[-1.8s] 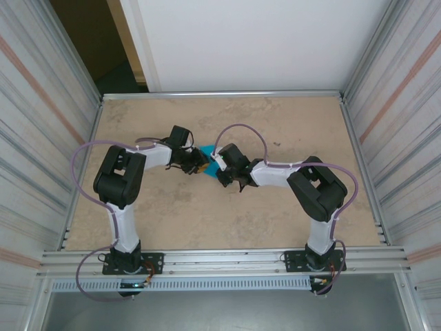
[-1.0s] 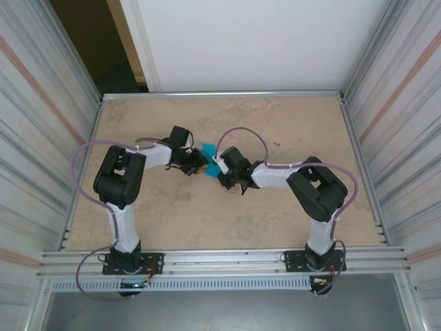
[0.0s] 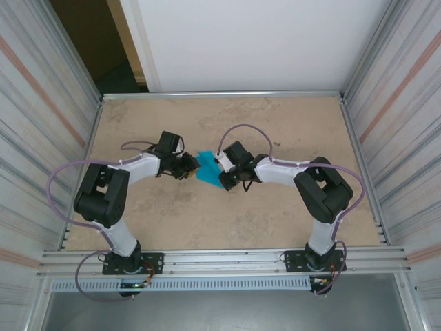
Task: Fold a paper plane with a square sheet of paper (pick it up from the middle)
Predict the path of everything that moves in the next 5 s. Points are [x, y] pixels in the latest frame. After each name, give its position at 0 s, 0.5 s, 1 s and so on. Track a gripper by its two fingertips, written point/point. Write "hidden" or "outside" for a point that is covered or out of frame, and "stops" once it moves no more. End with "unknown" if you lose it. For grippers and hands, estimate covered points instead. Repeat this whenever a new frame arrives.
turquoise folded paper: [209, 169] [211, 171] [212, 173] [213, 174] [214, 174] [215, 174] [216, 174] stops
robot's left gripper: [197, 171]/[200, 168] [196, 178]/[198, 176] [197, 176]/[199, 174] [204, 177]/[207, 175] [210, 176]/[214, 173] [212, 179]/[217, 176] [212, 179]/[218, 176] [212, 179]/[219, 175] [213, 179]/[223, 173] stops
robot's right gripper: [222, 180]/[222, 180] [220, 185]/[220, 185] [221, 188]/[221, 188] [224, 189]/[224, 189] [225, 189]/[226, 189] [225, 188]/[226, 188] [225, 188]/[226, 188] [225, 188]/[227, 188] [228, 183]/[233, 183] [226, 183]/[231, 183] [226, 182]/[230, 181]

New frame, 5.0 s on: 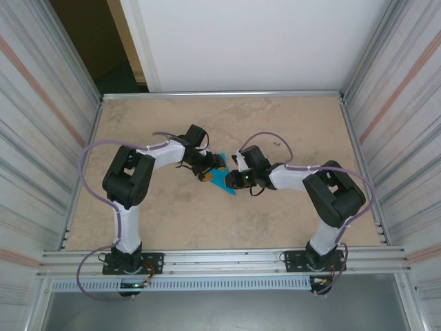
robot's left gripper: [213, 181]/[223, 174] [213, 181]/[223, 174] [213, 181]/[223, 174] [213, 177]/[225, 169] [210, 174]/[218, 169] [212, 172]/[221, 166] [217, 168]/[221, 166] [222, 170]/[224, 169] stops

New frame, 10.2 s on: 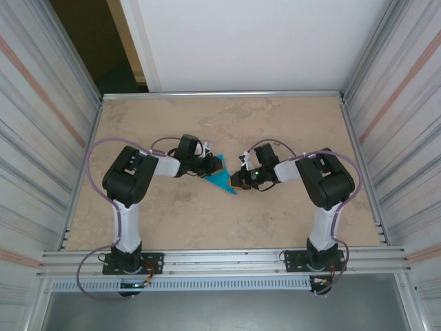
robot's right gripper: [228, 184]/[230, 185] [231, 187]/[233, 188] [232, 188]/[233, 188] [233, 188]/[233, 188] [233, 188]/[233, 188] [233, 188]/[233, 188] [232, 185]/[235, 186] [229, 174]/[233, 176] [226, 178]/[229, 179] stops

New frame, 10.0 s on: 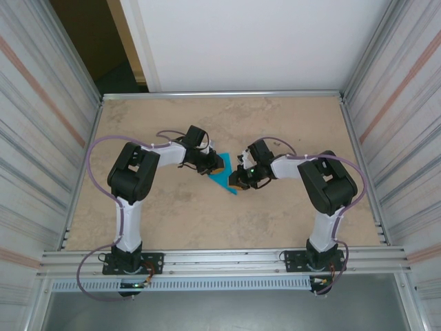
robot's right gripper: [228, 184]/[230, 185] [229, 189]/[231, 190] [229, 189]/[231, 190] [230, 190]/[232, 191] [229, 189]/[232, 190] [225, 176]/[226, 176] [227, 181]/[227, 181] [229, 186]/[230, 187] [237, 200]/[238, 200] [229, 176]/[229, 176] [230, 183]/[231, 183]

